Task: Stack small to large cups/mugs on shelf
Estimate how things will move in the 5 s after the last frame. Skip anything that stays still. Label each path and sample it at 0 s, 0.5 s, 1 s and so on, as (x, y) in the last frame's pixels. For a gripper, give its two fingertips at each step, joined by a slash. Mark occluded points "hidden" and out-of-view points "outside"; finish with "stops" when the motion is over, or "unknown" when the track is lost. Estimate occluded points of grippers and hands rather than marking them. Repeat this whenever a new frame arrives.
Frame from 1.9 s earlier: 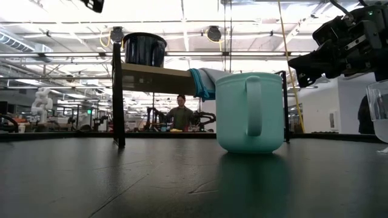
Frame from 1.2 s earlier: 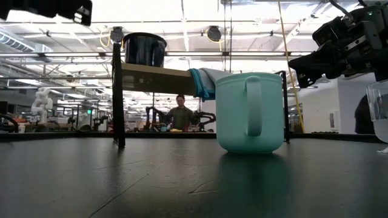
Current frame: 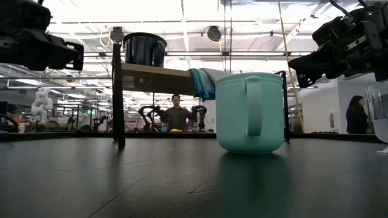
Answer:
left gripper: (82, 59)/(80, 55) (82, 61)/(80, 58) (82, 63)/(79, 61) (82, 64)/(79, 62) (82, 64)/(79, 62) (82, 64)/(79, 62) (82, 66)/(80, 64) stops
right gripper: (299, 79)/(289, 63) (297, 71)/(291, 50) (294, 63)/(294, 37) (285, 52)/(288, 23) (272, 41)/(276, 10) (265, 39)/(267, 5) (251, 24)/(251, 1) (248, 31)/(251, 15) (249, 44)/(255, 34) (247, 54)/(254, 51) (244, 65)/(254, 68)

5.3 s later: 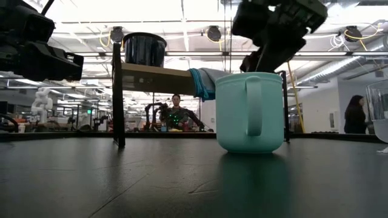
mint green mug: (250, 113) (250, 113) (250, 113) (255, 111) (267, 106) (261, 81) (260, 46) (277, 45) (291, 50) (293, 45) (285, 31)
right gripper: (243, 71)/(254, 79) (238, 73)/(253, 83) (233, 76)/(253, 87) (230, 77)/(250, 88) (229, 75)/(242, 84) (228, 54)/(239, 58) (238, 25)/(247, 22) (259, 26)/(267, 21) (272, 29)/(280, 25) (275, 25)/(284, 21) (270, 12)/(278, 7)

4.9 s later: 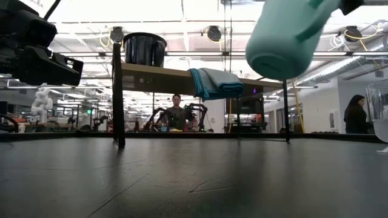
mint green mug: (289, 32) (269, 25) (265, 48) (253, 40) (241, 32) (229, 25) (225, 26) (221, 27) (218, 31) (211, 45) (208, 47)
right gripper: (273, 13)/(281, 8) (258, 6)/(266, 1) (252, 28)/(259, 25) (245, 22)/(249, 18) (238, 16)/(239, 11) (232, 10)/(229, 4) (234, 17)/(229, 9) (237, 24)/(229, 14) (234, 27)/(226, 18) (221, 39)/(215, 34) (218, 41)/(212, 36)

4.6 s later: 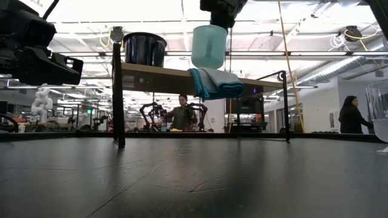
right gripper: (219, 42)/(213, 37) (217, 40)/(212, 36) (210, 42)/(211, 39) (207, 43)/(209, 41) (205, 45)/(206, 42) (206, 47)/(203, 43) (208, 48)/(201, 43) (209, 48)/(201, 43) (209, 48)/(201, 43) (210, 45)/(200, 39) (214, 36)/(203, 32)

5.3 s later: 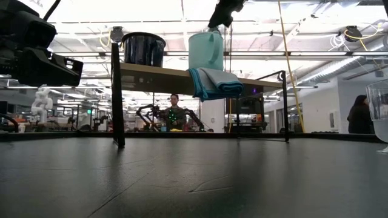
right gripper: (219, 24)/(209, 26) (232, 17)/(218, 15) (241, 11)/(229, 6) (257, 5)/(247, 0) (277, 14)/(269, 3) (280, 22)/(272, 8) (288, 25)/(282, 11) (297, 32)/(292, 16) (304, 43)/(301, 24) (310, 46)/(308, 22) (312, 49)/(315, 24)

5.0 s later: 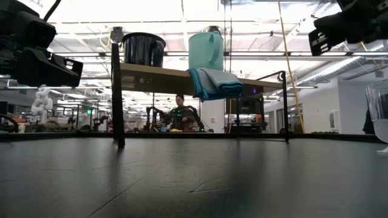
right gripper: (312, 48)/(315, 24) (312, 56)/(319, 28) (314, 59)/(326, 30) (318, 54)/(338, 26) (322, 48)/(349, 21) (325, 44)/(357, 18) (327, 45)/(360, 18) (325, 34)/(358, 12) (319, 13)/(352, 1) (315, 9)/(338, 0) (321, 33)/(339, 10)

